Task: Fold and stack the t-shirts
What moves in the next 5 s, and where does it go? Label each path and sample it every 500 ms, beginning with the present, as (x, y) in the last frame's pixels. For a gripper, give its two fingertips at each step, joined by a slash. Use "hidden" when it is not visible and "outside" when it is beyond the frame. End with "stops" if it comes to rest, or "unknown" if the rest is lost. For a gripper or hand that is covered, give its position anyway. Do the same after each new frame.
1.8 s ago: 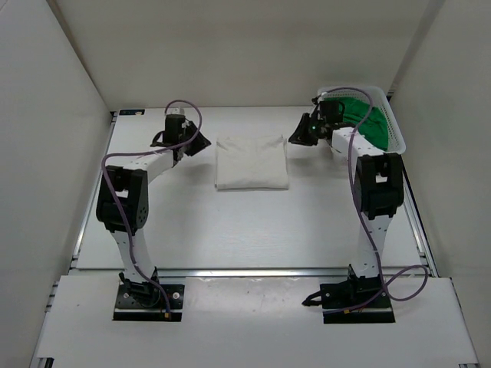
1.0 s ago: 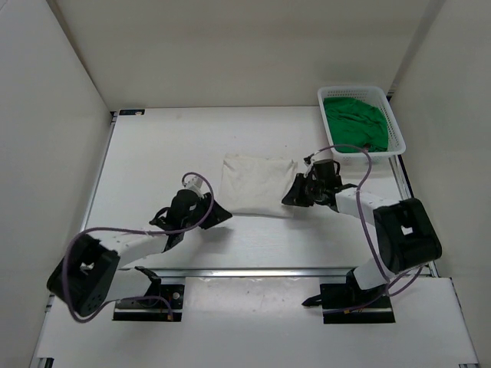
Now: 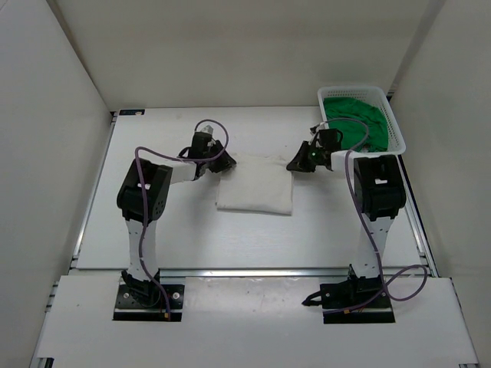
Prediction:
white folded t-shirt: (255, 185) (254, 184) (246, 182) (204, 171) (138, 154) (131, 137) (132, 141) stops
robot's left gripper: (230, 164)/(235, 161) (200, 169)/(212, 161) (230, 182)/(232, 181) (156, 169)/(156, 169) (141, 165)/(142, 164) (137, 152)/(139, 144) (162, 165)/(174, 148) (224, 176)/(247, 177) (215, 161)/(239, 161) (222, 162)/(245, 165) (235, 154)/(258, 160)
robot's right gripper: (286, 167)/(286, 167) (267, 149)/(272, 150) (272, 177)/(278, 178) (273, 182)/(279, 182) (261, 203)/(267, 203) (260, 209)/(265, 209) (264, 210)/(268, 209) (276, 194)/(277, 194) (285, 158)/(307, 157) stops

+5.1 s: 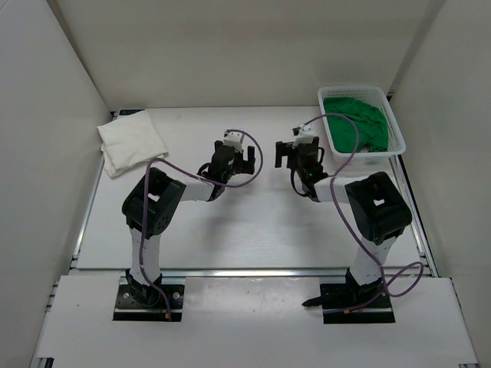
green t-shirt: (355, 125) (355, 125) (355, 125) (355, 125) (355, 125) (355, 125) (327, 93) (302, 117) (279, 166) (256, 216) (246, 211)
robot's left gripper: (232, 154)/(255, 158) (231, 169)/(238, 168) (229, 199)/(236, 199) (245, 209)/(250, 211) (244, 213)/(249, 215) (243, 212)/(248, 213) (231, 204)/(237, 205) (189, 188)/(195, 185) (198, 199)/(205, 197) (206, 222)/(220, 224) (210, 231)/(216, 231)
robot's right gripper: (276, 152)/(299, 149) (274, 153)/(274, 153) (302, 169)/(303, 170) (360, 111)/(364, 113) (361, 118)/(368, 120) (359, 122)/(359, 122) (347, 51)/(347, 51) (313, 70)/(313, 70) (291, 149)/(296, 150) (282, 238)/(289, 237) (291, 253)/(292, 253)

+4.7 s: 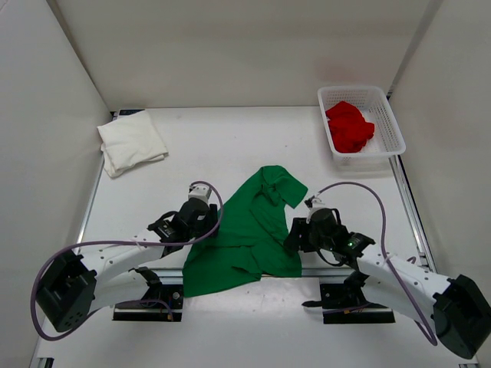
green t-shirt: (247, 234) (245, 194) (242, 154) (224, 146) (230, 169) (234, 178) stops
robot's left gripper: (203, 224)/(219, 225) (217, 233)/(217, 233) (206, 140)/(206, 140) (177, 121)/(180, 121) (169, 203)/(180, 199) (152, 229)/(159, 222) (155, 227)/(158, 222) (152, 210)/(152, 210) (160, 202)/(160, 202) (166, 198)/(166, 198) (168, 200)/(168, 200)
robot's right gripper: (284, 243)/(294, 243) (288, 251)/(288, 251) (265, 104)/(265, 104) (291, 130)/(291, 130) (303, 215)/(303, 215) (304, 217)/(304, 217) (300, 220)/(300, 220) (301, 222)/(307, 224) (299, 247)/(308, 249) (304, 239)/(312, 241) (305, 233)/(305, 233)

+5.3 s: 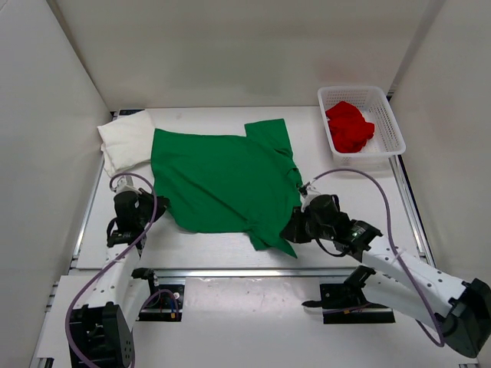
green t-shirt: (230, 183) (230, 184) (231, 185) (231, 185) (231, 185) (233, 182) (248, 164) (241, 190) (240, 192) (238, 183) (236, 180)
robot's left gripper: (167, 199)/(167, 199) (163, 194)/(163, 194) (166, 194)/(166, 194) (162, 199)/(162, 199) (160, 197)/(160, 197) (166, 197)/(166, 197) (149, 155)/(149, 155) (161, 197)/(161, 197) (155, 207)/(155, 207) (157, 205)/(157, 205) (156, 195)/(156, 195)
robot's right gripper: (280, 234)/(280, 234) (300, 215)/(300, 215) (303, 223)/(308, 225) (311, 237)/(316, 238) (310, 235)/(310, 235) (309, 224)/(309, 224) (330, 161)/(330, 161) (309, 251)/(309, 251) (315, 223)/(315, 223) (314, 185)/(314, 185) (307, 173)/(307, 173)

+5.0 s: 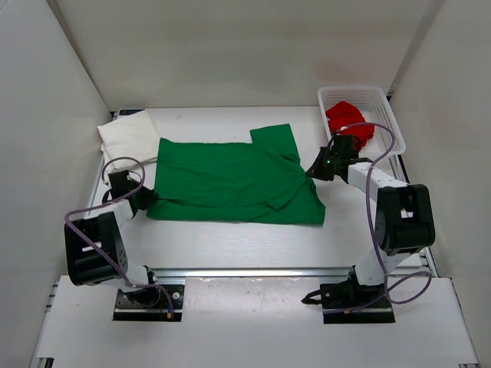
robot's left gripper: (156, 195)/(156, 195) (154, 187)/(155, 186) (147, 184)/(150, 178) (156, 218)/(159, 212) (159, 212)/(162, 207) (162, 207)/(162, 207) (161, 221)/(163, 217) (180, 212)/(187, 206) (223, 213)/(228, 212) (215, 217)/(220, 216) (219, 217)/(225, 216)
robot's right gripper: (307, 173)/(307, 173) (306, 168)/(306, 168) (310, 181)/(311, 182) (321, 210)/(325, 212) (320, 218)/(324, 220) (327, 215)/(327, 215) (333, 224)/(336, 226) (307, 209)/(307, 209) (288, 214)/(288, 214) (280, 202)/(280, 202) (273, 186)/(273, 186)

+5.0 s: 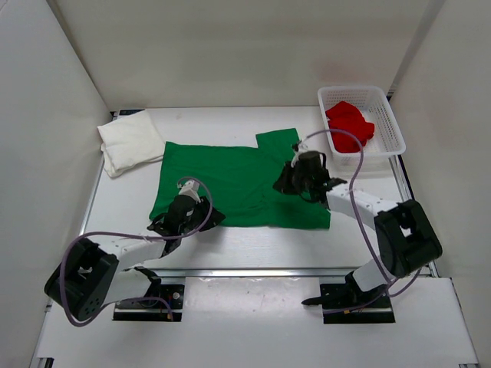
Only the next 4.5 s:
green t-shirt: (242, 184) (247, 192) (249, 197) stops
robot's left gripper: (219, 217)/(225, 216) (209, 222)/(214, 220) (203, 205)/(210, 201) (198, 197)/(205, 193) (195, 192)/(201, 188) (178, 174)/(184, 169) (161, 155)/(168, 150) (165, 158)/(172, 154) (172, 156)/(172, 156) (168, 152)/(168, 152)
robot's right gripper: (274, 186)/(274, 186) (300, 222)/(300, 222) (299, 174)/(302, 174) (294, 144)/(300, 144) (296, 134)/(302, 135) (298, 137)/(298, 137) (296, 130)/(296, 130) (295, 129)/(295, 129) (297, 127)/(297, 127) (301, 124)/(301, 124)

